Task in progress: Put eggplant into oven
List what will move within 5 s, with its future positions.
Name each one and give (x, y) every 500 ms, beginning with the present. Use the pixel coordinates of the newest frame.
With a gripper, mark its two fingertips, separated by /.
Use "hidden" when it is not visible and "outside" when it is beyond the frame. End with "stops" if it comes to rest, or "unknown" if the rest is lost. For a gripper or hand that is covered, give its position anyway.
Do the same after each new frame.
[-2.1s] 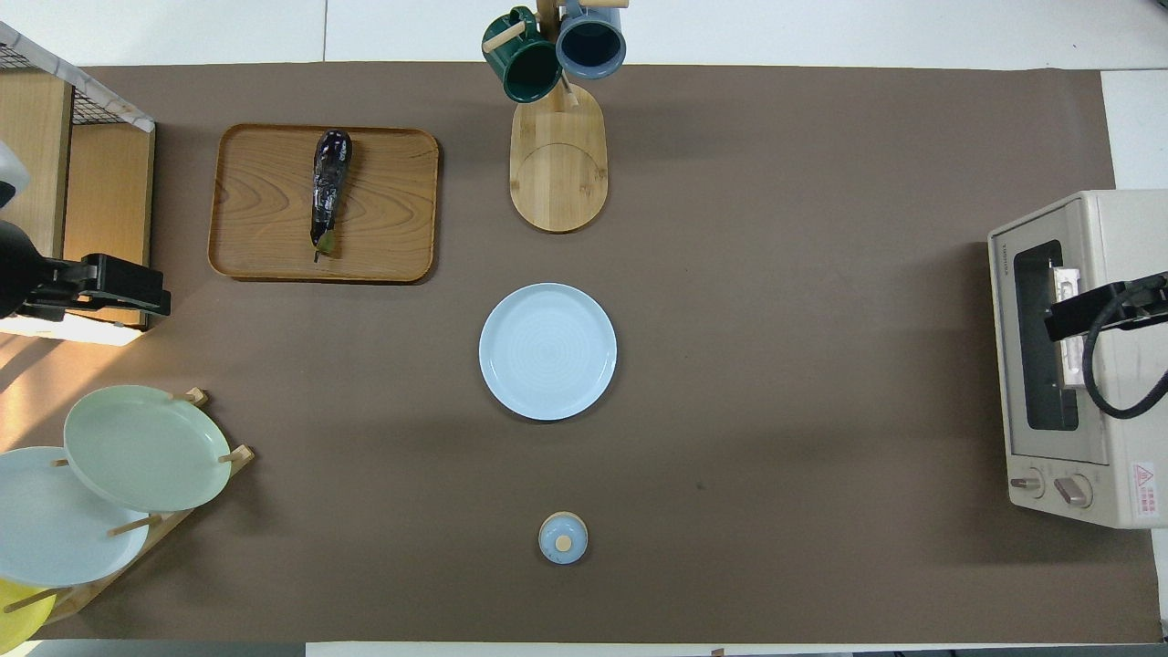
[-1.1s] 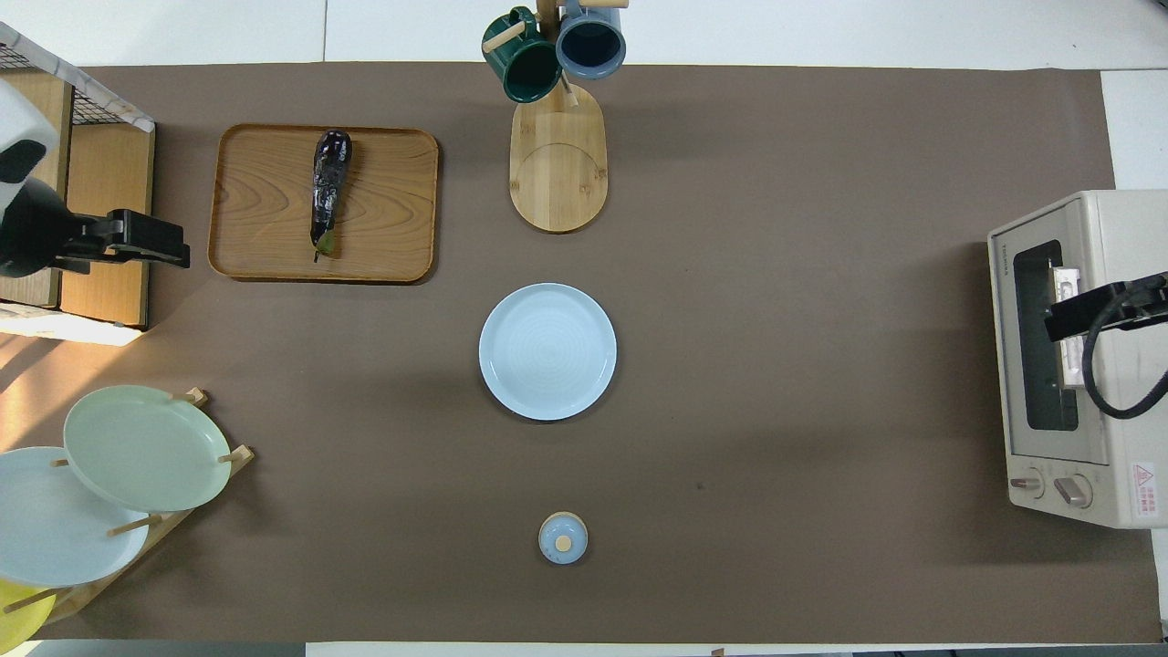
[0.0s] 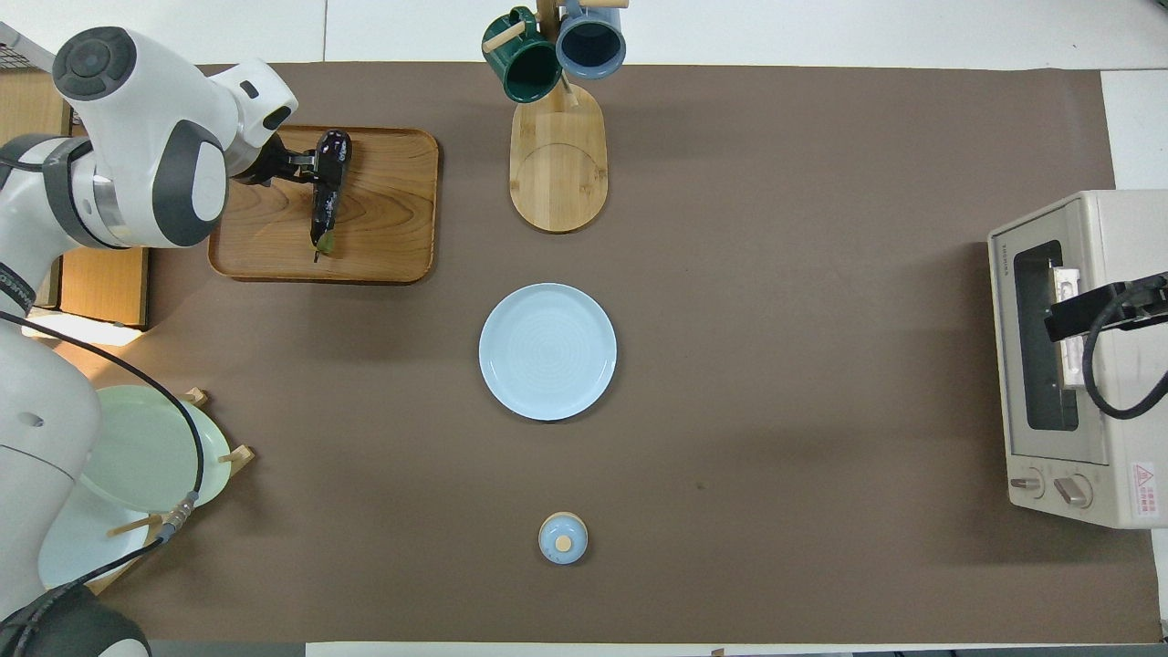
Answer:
dark purple eggplant: (328, 188) (328, 188) (327, 185) (317, 183) (361, 218) (475, 290) (526, 335) (533, 343) stops
oven door with glass window: (1048, 334) (1048, 334) (1048, 334) (1048, 334) (1048, 334) (1048, 334) (1048, 334) (1035, 334) (1007, 336) (960, 339) (952, 341)
robot's left gripper: (324, 180)/(260, 177) (351, 192)/(292, 186) (334, 191)/(311, 189) (311, 180)/(287, 179) (411, 242)/(383, 243) (513, 308)/(489, 309) (536, 325)/(512, 326) (541, 325)/(502, 327) (477, 278)/(405, 281) (288, 211)/(204, 212) (200, 262)/(101, 259)
robot's right gripper: (1155, 312)/(1056, 328) (1155, 312)/(1056, 328) (1155, 312)/(1056, 328) (1121, 310)/(1060, 320) (1066, 329)/(1065, 329) (1068, 338)/(1067, 338) (1070, 345)/(1069, 345) (1066, 346)/(1065, 346) (976, 347)/(976, 347) (894, 345)/(893, 345) (885, 348)/(885, 348)

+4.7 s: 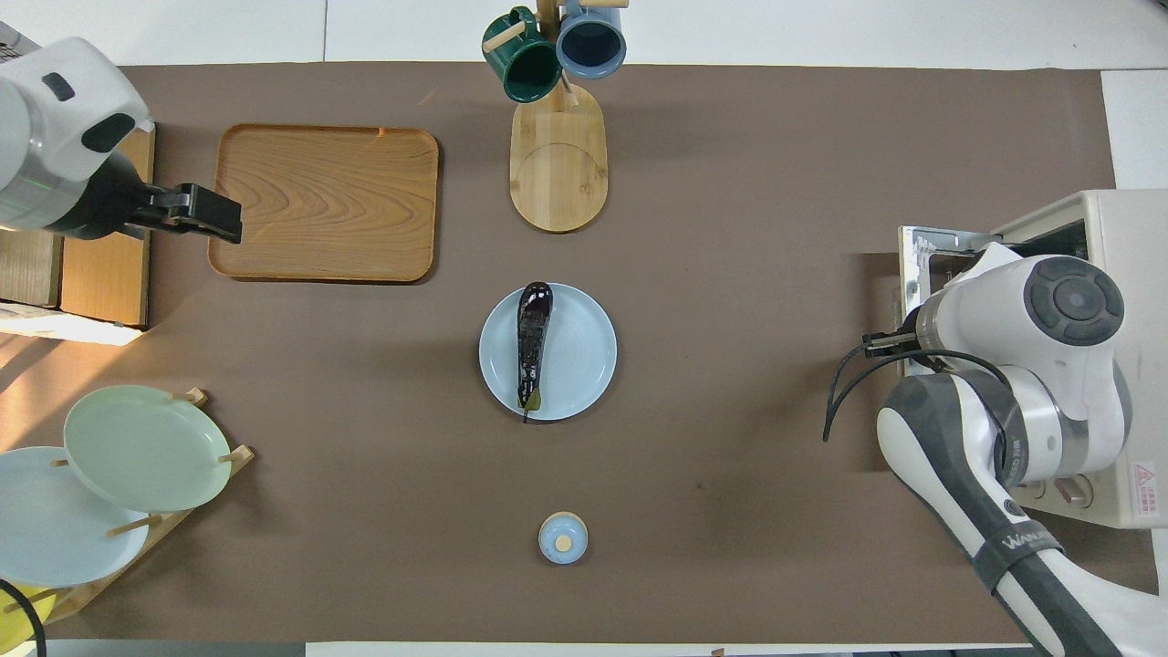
dark purple eggplant: (533, 343) (533, 343) (533, 343) (533, 343) (533, 343) (533, 343) (533, 343) (533, 343) (547, 354) (609, 340) (738, 329)
light blue plate: (548, 350) (548, 350) (548, 350) (548, 350) (548, 350) (548, 350) (548, 350) (548, 350) (551, 356) (599, 343) (732, 338)
robot's left gripper: (229, 226)/(136, 224) (204, 298)/(106, 294) (187, 311)/(85, 307) (186, 313)/(84, 310) (194, 314)/(93, 310) (189, 313)/(89, 310) (185, 312)/(85, 310) stops
robot's right gripper: (888, 346)/(887, 346) (879, 349)/(878, 349) (857, 358)/(856, 359) (707, 341)/(706, 341) (512, 346)/(484, 346) (482, 348)/(452, 349) (493, 359)/(468, 361) (490, 365)/(475, 366) (484, 365)/(481, 365) (524, 344)/(522, 344) (637, 344)/(635, 345)

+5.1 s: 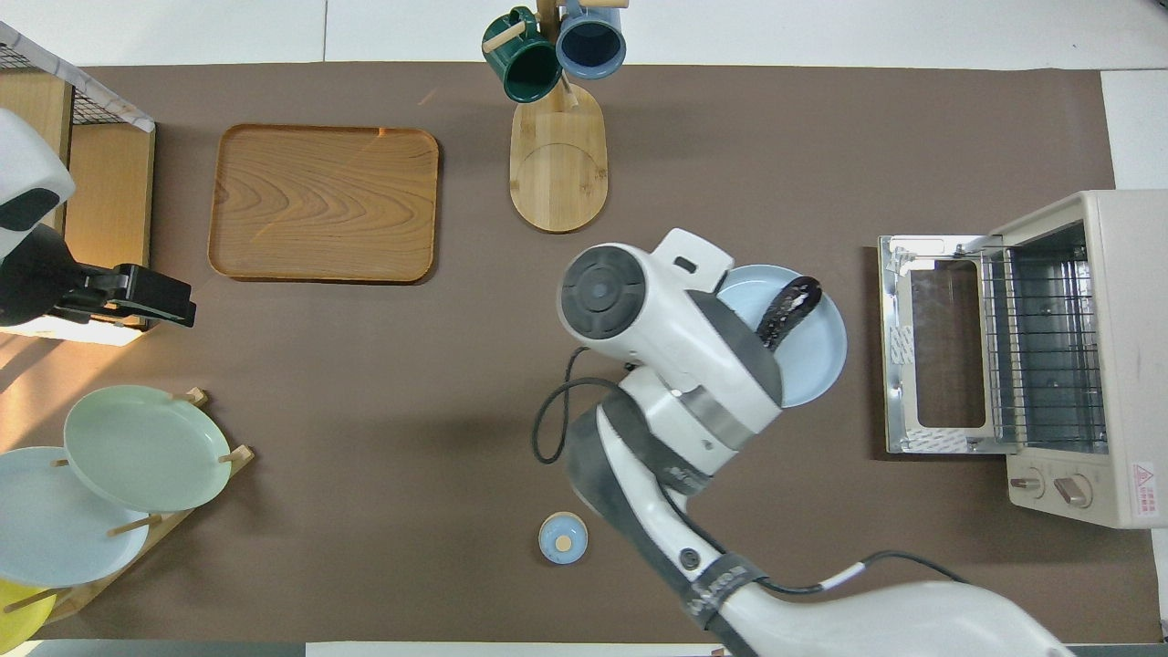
dark purple eggplant: (776, 327) (914, 330) hidden hidden hidden hidden hidden (1035, 316) (1035, 316) hidden hidden
light blue plate: (772, 338) hidden (1048, 334) (1042, 338) (1033, 341) hidden (1040, 347) (1040, 347) (1042, 347) hidden hidden
oven door with glass window: (945, 343) (945, 343) (945, 343) (945, 343) (945, 343) (945, 343) (945, 343) (945, 343) (945, 342) (998, 338) (1043, 334)
robot's right gripper: (690, 342)/(688, 342) (883, 357)/(882, 357) (987, 352)/(986, 352) (979, 370)/(974, 372) (992, 361)/(962, 372) (877, 326)/(876, 326) (855, 335)/(854, 335) (865, 342)/(865, 342) (871, 341)/(871, 342) (940, 332)/(939, 333) (1068, 328)/(1067, 329)

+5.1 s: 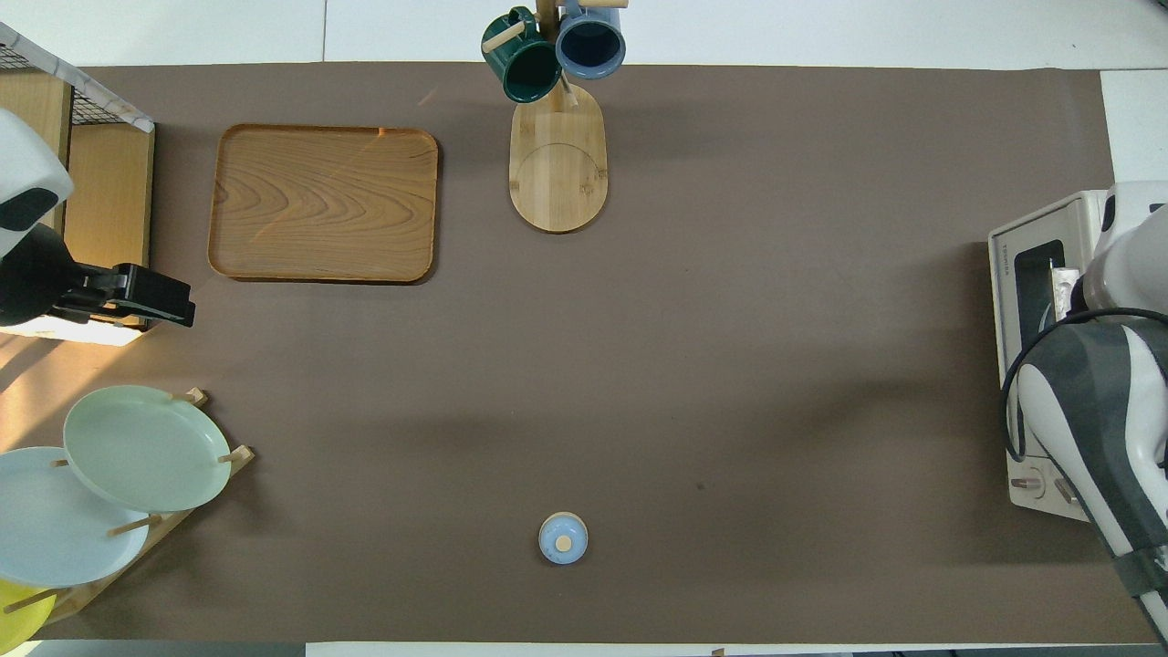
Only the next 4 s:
robot's right gripper: (1067, 328)/(1066, 329) (1080, 321)/(1039, 342) (1126, 297)/(1036, 323) (1095, 300)/(1008, 324) (1106, 304)/(1017, 327) (1115, 305)/(1026, 326) (1130, 307)/(1040, 326) stops

